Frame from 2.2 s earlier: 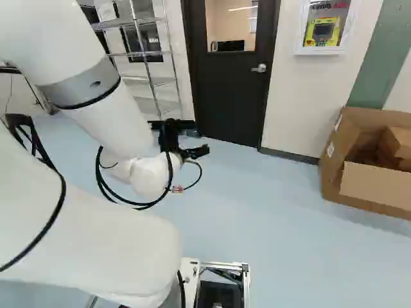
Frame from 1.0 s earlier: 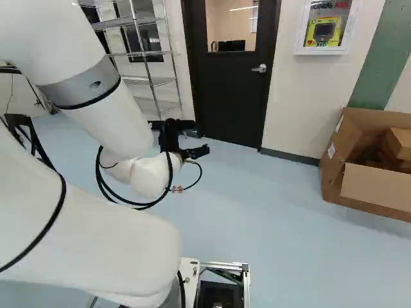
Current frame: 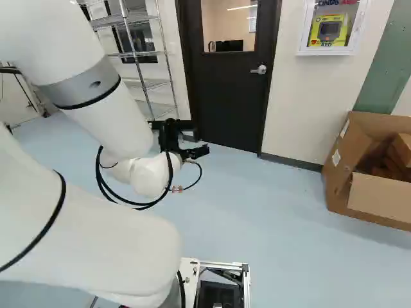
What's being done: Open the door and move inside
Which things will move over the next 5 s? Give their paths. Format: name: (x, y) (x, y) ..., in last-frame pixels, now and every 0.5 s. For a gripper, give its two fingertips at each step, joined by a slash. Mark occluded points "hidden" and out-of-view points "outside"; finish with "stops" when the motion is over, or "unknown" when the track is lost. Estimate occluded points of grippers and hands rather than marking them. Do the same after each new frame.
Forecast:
dark door with window and lever handle: (229, 71) (228, 73) (227, 74) (218, 75) (193, 76) (172, 78) (168, 80) (166, 82) (164, 84) (163, 86) (160, 88)

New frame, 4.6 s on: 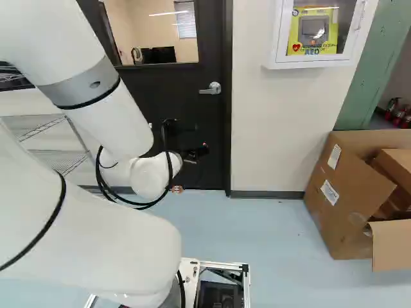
dark door with window and lever handle: (162, 87) (160, 89) (157, 90) (154, 92) stops
black two-finger gripper: (154, 147)/(207, 148) (154, 147)/(207, 148) (154, 147)/(207, 148) (154, 147)/(207, 148) (155, 144)/(207, 145) (156, 135)/(207, 135) (157, 123)/(206, 124) (156, 113)/(204, 114) (156, 104)/(201, 104) (156, 97)/(199, 98) (156, 94)/(198, 95)

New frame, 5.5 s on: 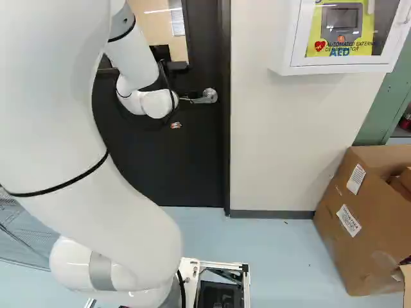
black two-finger gripper: (156, 92)/(196, 93) (158, 97)/(197, 98) (160, 104)/(198, 105) (162, 110)/(199, 111) (164, 115)/(199, 117) (163, 118)/(200, 120) (159, 116)/(199, 118) (156, 111)/(198, 113) (153, 103)/(198, 105) (154, 96)/(199, 98) (158, 90)/(201, 92)

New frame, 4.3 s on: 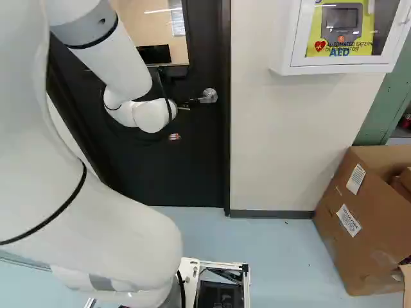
black two-finger gripper: (152, 98)/(198, 100) (156, 92)/(200, 94) (160, 89)/(202, 90) (164, 95)/(204, 97) (167, 102)/(205, 103) (168, 108)/(205, 110) (169, 112)/(205, 113) (171, 110)/(206, 114) (173, 107)/(206, 115) (175, 105)/(206, 114) (175, 103)/(205, 112)

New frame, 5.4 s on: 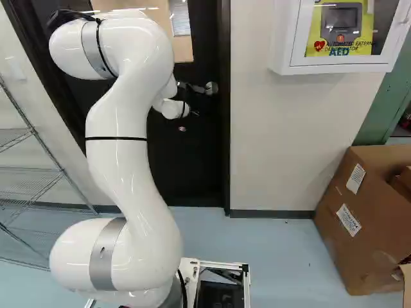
black two-finger gripper: (176, 102)/(204, 111) (174, 102)/(200, 110) (169, 103)/(195, 109) (164, 104)/(191, 107) (162, 105)/(189, 106) (161, 107)/(189, 107) (159, 109)/(188, 109) (158, 111)/(188, 111) (158, 113)/(190, 113) (159, 116)/(193, 114) (160, 118)/(196, 115)

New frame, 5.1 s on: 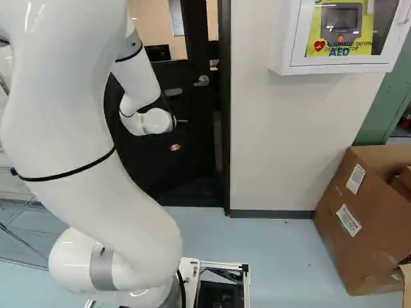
dark door with window and lever handle: (147, 86) (147, 86) (147, 86) (146, 87) (146, 88) (146, 89) (147, 91) (147, 93) (147, 95) (147, 97) (146, 100)

